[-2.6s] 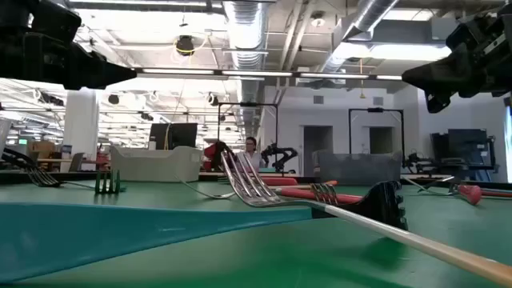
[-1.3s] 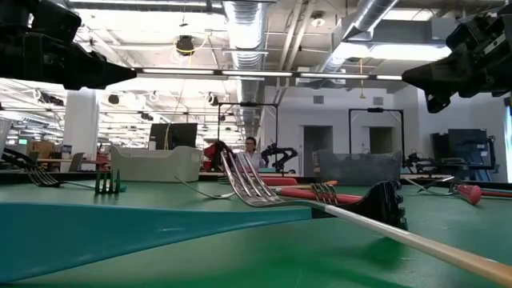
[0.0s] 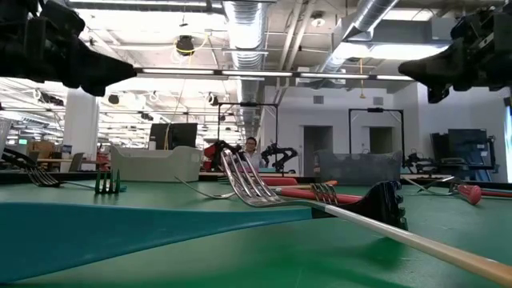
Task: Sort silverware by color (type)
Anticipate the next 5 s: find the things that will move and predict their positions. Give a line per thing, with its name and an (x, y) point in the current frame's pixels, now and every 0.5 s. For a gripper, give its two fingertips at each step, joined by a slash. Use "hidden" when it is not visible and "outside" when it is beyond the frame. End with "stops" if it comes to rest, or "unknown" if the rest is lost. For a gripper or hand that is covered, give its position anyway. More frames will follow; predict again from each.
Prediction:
robot's left gripper: (135, 72)/(131, 68) (137, 74)/(135, 71) (138, 82)/(139, 81) (140, 87)/(143, 86) (137, 94)/(142, 94) (149, 91)/(153, 90) (141, 61)/(148, 61) (142, 85)/(149, 82) (157, 79)/(165, 73) (187, 96)/(190, 91) (200, 105)/(204, 99)
robot's right gripper: (402, 63)/(400, 65) (391, 85)/(391, 87) (379, 112)/(379, 113) (376, 96)/(377, 97) (374, 89)/(376, 89) (365, 111)/(366, 111) (352, 117)/(355, 118) (363, 117)/(365, 118) (354, 126)/(360, 130) (439, 148)/(446, 150) (483, 181)/(492, 181)

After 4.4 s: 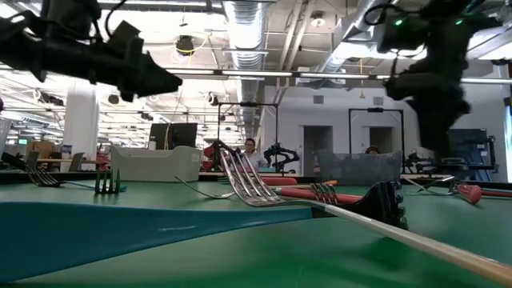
grey-blue fork: (467, 186) (467, 186) (467, 186) (468, 184) (459, 168) (430, 136) (372, 122) (352, 122) hidden hidden hidden
robot's left gripper: (182, 91)/(185, 85) (197, 111)/(201, 105) (213, 99)/(217, 92) (236, 108)/(242, 102) (229, 98)/(234, 92) (212, 111)/(218, 109) (198, 106)/(205, 105) (180, 125)/(187, 126) (172, 129)/(180, 131) (184, 120)/(191, 121) (202, 105)/(207, 102)
robot's right gripper: (429, 146)/(436, 148) (480, 174)/(488, 175) (483, 184)/(491, 186) (494, 206)/(498, 205) (464, 170)/(464, 169) (402, 131)/(402, 130) (363, 126)/(363, 125) (343, 120)/(343, 120) (351, 132)/(351, 131) (351, 131)/(354, 131) (319, 121)/(321, 124)

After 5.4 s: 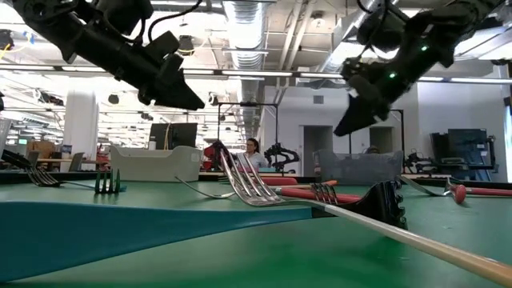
red-handled fork: (258, 181) (258, 181) (258, 181) (258, 181) (258, 181) (258, 181) (261, 178) (250, 160) (248, 143) (245, 117) (183, 107)
robot's left gripper: (196, 112)/(202, 110) (202, 110)/(209, 106) (211, 104)/(216, 101) (228, 88)/(232, 83) (222, 91)/(227, 87) (218, 102)/(223, 99) (236, 113)/(237, 113) (251, 141)/(249, 147) (243, 151)/(242, 156) (240, 138)/(240, 138) (177, 114)/(177, 114)
robot's right gripper: (338, 132)/(341, 133) (402, 150)/(404, 151) (429, 153)/(428, 153) (314, 130)/(316, 132) (281, 169)/(284, 168) (291, 198)/(293, 197) (288, 177)/(289, 176) (286, 162)/(287, 161) (287, 153)/(287, 152) (288, 121)/(289, 120) (294, 66)/(300, 69)

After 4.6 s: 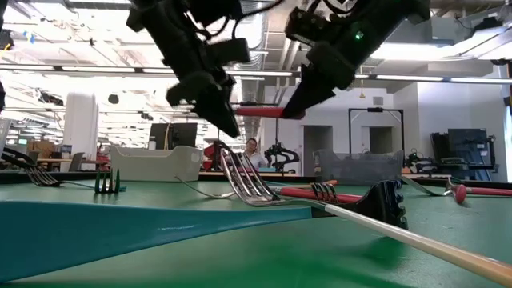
red-handled fork: (244, 111) (168, 106) (142, 128) hidden hidden hidden hidden hidden hidden hidden hidden
robot's left gripper: (234, 131)/(234, 131) (161, 118)/(161, 118) (136, 135)/(136, 135) (156, 126)/(156, 130) (154, 125)/(160, 131) (205, 115)/(212, 113) (211, 94)/(214, 90) (208, 76)/(212, 74) (204, 86)/(208, 84) (199, 97)/(203, 97) (197, 102)/(200, 101)
robot's right gripper: (284, 116)/(285, 116) (298, 72)/(304, 74) (305, 81)/(311, 83) (309, 74)/(314, 77) (327, 90)/(332, 91) (376, 133)/(379, 129) (384, 146)/(381, 148) (433, 106)/(420, 116) (335, 92)/(331, 99) (281, 145)/(278, 148) (296, 196)/(292, 193)

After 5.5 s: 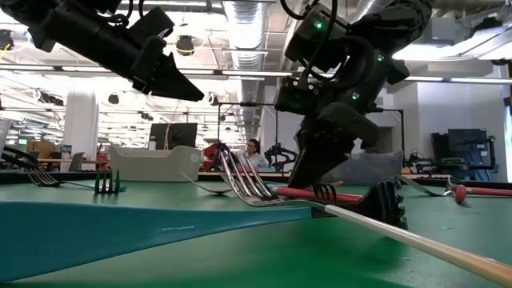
orange-handled fork: (262, 185) (298, 115) (286, 52) (249, 67) (211, 82) (174, 98) hidden hidden hidden hidden hidden
robot's left gripper: (199, 98)/(203, 97) (204, 89)/(208, 85) (241, 35)/(245, 22) (268, 7)/outside (268, 9)/(268, 9) (180, 51)/(180, 51) (28, 35)/(28, 35) outside outside (82, 33)/(79, 22) (135, 49)/(133, 45)
robot's right gripper: (297, 197)/(296, 196) (308, 119)/(308, 119) (288, 61)/(288, 61) (285, 34)/(285, 35) (285, 37)/(287, 40) (291, 53)/(300, 59) (300, 71)/(309, 76) (300, 72)/(308, 77) (306, 85)/(314, 91) (347, 128)/(350, 133) (480, 165)/(477, 163)

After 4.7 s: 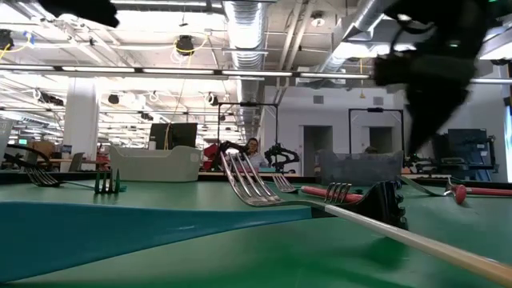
robot's left gripper: (120, 23)/(119, 15) (152, 66)/(149, 67) (225, 41)/(229, 39) (228, 76)/(230, 70) (226, 77)/(230, 76) (226, 78)/(231, 77) (220, 92)/(225, 90) (225, 91)/(229, 88) (225, 91)/(229, 88) (227, 90)/(230, 87) (224, 83)/(227, 81)
robot's right gripper: (408, 154)/(409, 156) outside outside outside outside (413, 140)/(416, 140) (416, 153)/(421, 153) (444, 179)/(447, 177) (427, 163)/(430, 162) (353, 147)/(352, 151) (348, 184)/(336, 182)

